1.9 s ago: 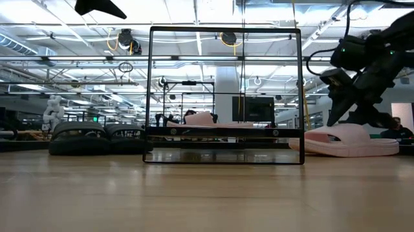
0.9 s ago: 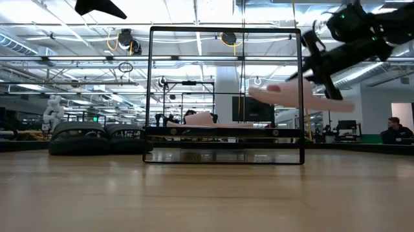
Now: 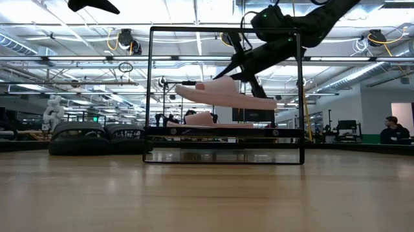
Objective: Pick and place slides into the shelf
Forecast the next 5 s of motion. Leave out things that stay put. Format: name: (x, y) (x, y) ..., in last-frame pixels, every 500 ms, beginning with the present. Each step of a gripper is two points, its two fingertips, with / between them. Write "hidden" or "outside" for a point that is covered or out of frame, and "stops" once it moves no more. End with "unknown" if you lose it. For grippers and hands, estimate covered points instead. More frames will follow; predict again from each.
pink slide sandal: (225, 95) (219, 108) (207, 117) (211, 119) stops
robot's right gripper: (215, 79)/(215, 79) (208, 91)/(208, 91) (195, 102)/(195, 102) (201, 107)/(201, 107) (205, 110)/(205, 110) (206, 110)/(206, 110) (204, 107)/(206, 110) (203, 106)/(206, 110) (203, 107)/(206, 112) (205, 110)/(207, 113) (207, 111)/(208, 112)

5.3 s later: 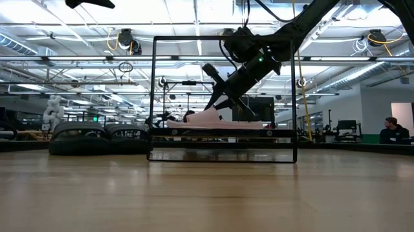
robot's left gripper: (114, 8)/outside (114, 8)/outside (114, 8)/outside (112, 9)/outside (97, 23)/(102, 2) (72, 87)/(84, 80) (78, 118)/(90, 110) (79, 128)/(88, 116) (77, 131)/(86, 120) (78, 132)/(86, 119) (75, 138)/(84, 124)
robot's right gripper: (208, 112)/(208, 112) (205, 108)/(208, 111) (215, 98)/(218, 101) (244, 93)/(247, 96) (250, 53)/(252, 57) (253, 12)/(254, 16) (254, 7)/(254, 12) (254, 10)/(254, 14) stops

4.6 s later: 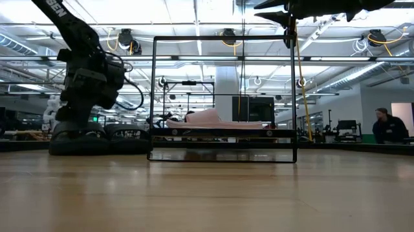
black slide sandal: (80, 139) (78, 134) (76, 130) (74, 125) (89, 87) (105, 52) (136, 36) (178, 41) (203, 54) (208, 65) (212, 76)
robot's left gripper: (74, 137)/(83, 124) (77, 136)/(84, 126) (80, 131)/(81, 130) (79, 115)/(79, 115) (98, 83)/(98, 83) (114, 45)/(114, 45) (146, 20)/(146, 20) (193, 26)/(193, 26) (223, 41)/(223, 41) (226, 50)/(226, 50) (235, 65)/(235, 65)
robot's right gripper: (254, 10)/(254, 15) (254, 10)/(254, 15) (254, 10)/(254, 15) (254, 11)/(254, 15) (254, 11)/(254, 15) (254, 11)/(254, 16) (254, 11)/(254, 16) (254, 14)/(254, 19) (255, 19)/(255, 23) stops

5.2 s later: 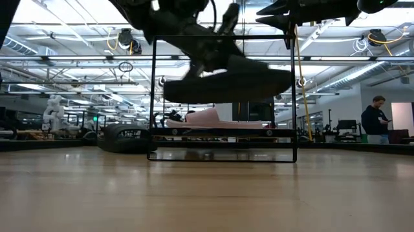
black slide sandal: (229, 83) (228, 98) (220, 103) (219, 103) (219, 103) (220, 106) (225, 102) (224, 108) (223, 111) stops
robot's left gripper: (251, 71)/(251, 71) (252, 86)/(252, 86) (248, 92)/(248, 92) (248, 92)/(248, 92) (247, 93)/(250, 90) (244, 96)/(253, 87) (249, 91)/(257, 81) (244, 97)/(253, 87) (238, 102)/(248, 92) (239, 102)/(248, 92) (233, 108)/(242, 98)
robot's right gripper: (256, 17)/(256, 21) (257, 10)/(257, 15) stops

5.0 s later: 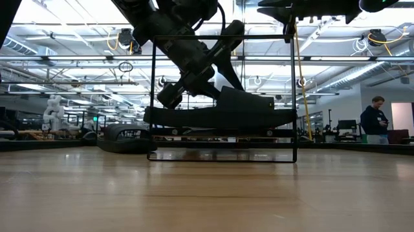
robot's left gripper: (233, 108)/(242, 98) (228, 103)/(238, 93) (207, 99)/(217, 92) (191, 84)/(200, 77) (140, 91)/(148, 87) (131, 95)/(138, 91) (122, 110)/(133, 103) (121, 127)/(135, 119) (122, 128)/(136, 120) (126, 130)/(132, 126) (130, 130)/(132, 129)

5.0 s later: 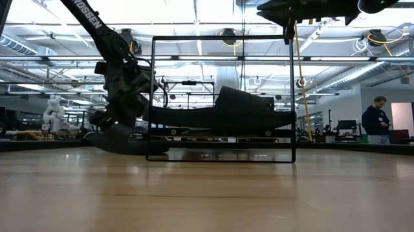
black slide sandal: (126, 140) (127, 131) (134, 109) (165, 92) (196, 74) (217, 74) (217, 90) (215, 110) (214, 113) (218, 116) (218, 116)
black metal shelf: (221, 106) (221, 106) (221, 106) (221, 106) (221, 106) (221, 106) (221, 106) (221, 106) (221, 106) (230, 106) (230, 106)
robot's left gripper: (130, 130)/(132, 129) (134, 116)/(134, 116) (137, 90)/(137, 89) (170, 51)/(170, 51) (200, 56)/(200, 56) (227, 55)/(227, 55) (226, 73)/(226, 73) (231, 92)/(231, 92) (227, 99)/(227, 99) (228, 102)/(228, 102) (226, 104)/(230, 101)

